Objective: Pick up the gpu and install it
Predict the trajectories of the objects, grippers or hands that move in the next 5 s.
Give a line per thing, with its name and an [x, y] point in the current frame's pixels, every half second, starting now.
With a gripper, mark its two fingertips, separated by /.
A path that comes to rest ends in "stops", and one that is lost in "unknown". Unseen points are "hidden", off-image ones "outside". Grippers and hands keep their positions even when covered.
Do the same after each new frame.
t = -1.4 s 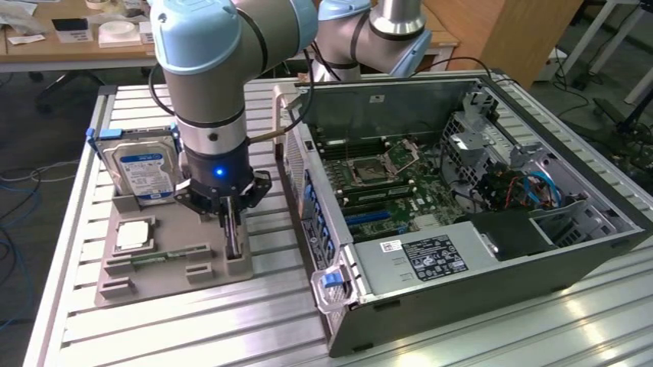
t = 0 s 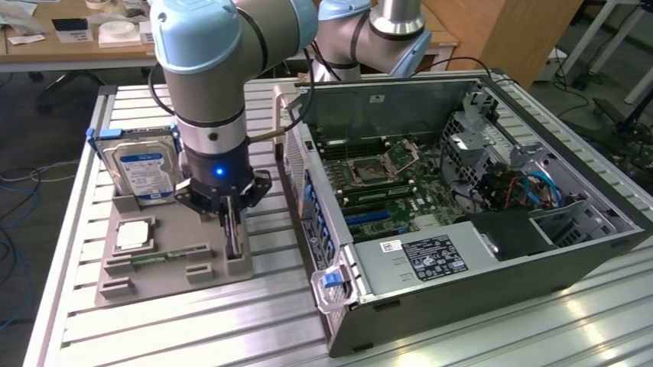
graphics card: [231, 221] [230, 216] [228, 211] [227, 206] [226, 200] [225, 191] [223, 183] [222, 173] [220, 164] [219, 153] [217, 142]
black two-finger gripper: [223, 224]/[238, 222] [222, 219]/[237, 217] [221, 214]/[236, 212] [220, 209]/[235, 207] [219, 203]/[234, 201] [218, 195]/[233, 192] [216, 186]/[232, 184] [214, 176]/[231, 174] [212, 167]/[230, 165] [210, 157]/[228, 155] [209, 146]/[227, 145]

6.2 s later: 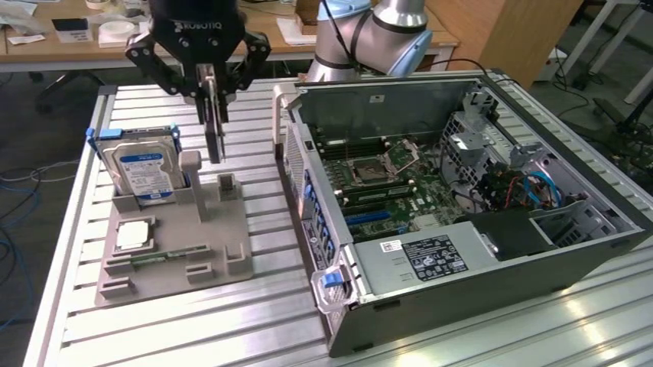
graphics card: [213, 115] [212, 111] [215, 110] [221, 109] [231, 107] [241, 107] [250, 106] [258, 106] [264, 105] [270, 105] [276, 105]
black two-finger gripper: [204, 121]/[223, 120] [203, 118]/[223, 116] [205, 117]/[225, 115] [211, 117]/[231, 115] [221, 116]/[241, 114] [231, 115]/[250, 113] [240, 115]/[259, 113] [247, 114]/[266, 112] [253, 114]/[271, 112] [258, 114]/[276, 112] [264, 113]/[282, 111]

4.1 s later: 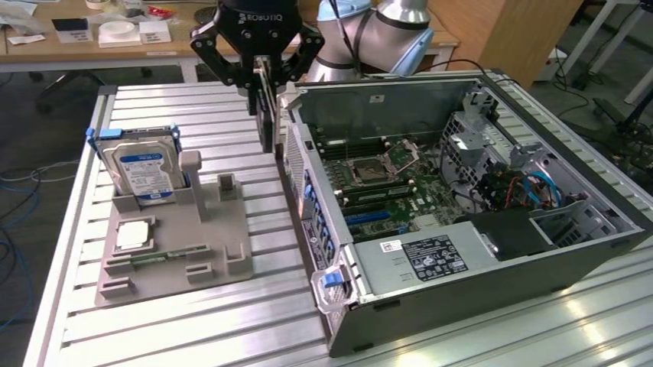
graphics card: [265, 105] [271, 105] [278, 105] [280, 104] [284, 104] [289, 104] [291, 104] [293, 103] [295, 103] [299, 103] [303, 103]
black two-finger gripper: [254, 114]/[272, 112] [259, 113]/[278, 111] [265, 113]/[284, 111] [269, 113]/[287, 111] [273, 113]/[290, 111] [278, 112]/[295, 110] [280, 112]/[297, 110] [282, 112]/[299, 110] [284, 112]/[301, 110] [287, 111]/[305, 109] [291, 111]/[309, 109]

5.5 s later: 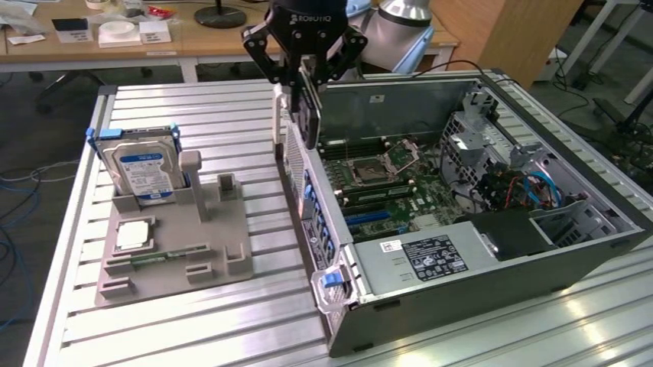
graphics card: [307, 102] [311, 102] [316, 102] [320, 102] [323, 102] [330, 102] [339, 101] [346, 101] [352, 100] [358, 100] [366, 100]
black two-finger gripper: [296, 111]/[313, 109] [299, 111]/[317, 109] [304, 111]/[321, 108] [308, 110]/[326, 108] [312, 110]/[329, 108] [319, 110]/[336, 108] [328, 109]/[345, 107] [335, 109]/[351, 107] [341, 108]/[357, 106] [346, 108]/[362, 106] [354, 108]/[370, 106]

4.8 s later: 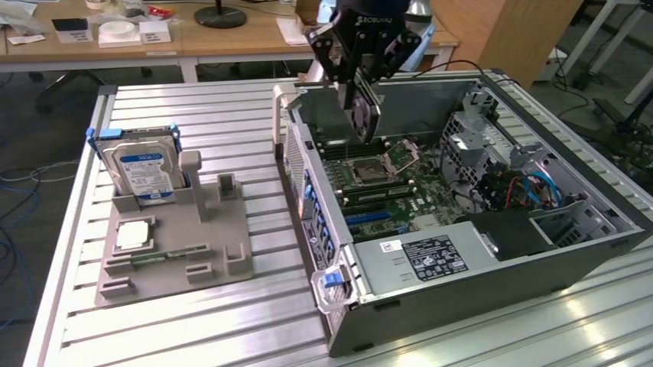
graphics card: [361, 100] [374, 99] [387, 98] [400, 97] [412, 96] [422, 96] [430, 96] [437, 95] stops
black two-finger gripper: [349, 108]/[365, 106] [362, 107]/[378, 105] [375, 106]/[391, 104] [389, 105]/[404, 103] [400, 104]/[415, 102] [410, 104]/[425, 102] [419, 103]/[434, 101] [426, 102]/[441, 100] stops

